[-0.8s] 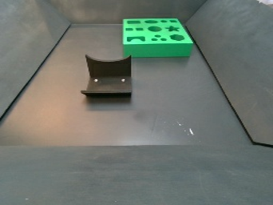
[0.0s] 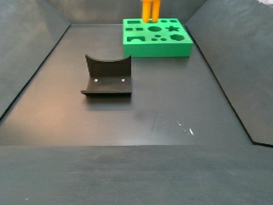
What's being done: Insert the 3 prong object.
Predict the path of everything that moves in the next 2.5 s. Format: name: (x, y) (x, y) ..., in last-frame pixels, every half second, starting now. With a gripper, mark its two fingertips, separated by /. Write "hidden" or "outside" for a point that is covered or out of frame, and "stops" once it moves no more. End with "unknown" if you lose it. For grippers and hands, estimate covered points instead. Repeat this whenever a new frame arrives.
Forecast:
orange three-prong object: (151, 4) (159, 17) (161, 19) (160, 22) (159, 29) (159, 33)
robot gripper: outside (151, 19)/(172, 21) (151, 18)/(172, 20) (150, 21)/(171, 24) (149, 28)/(169, 31) (149, 34)/(169, 37)

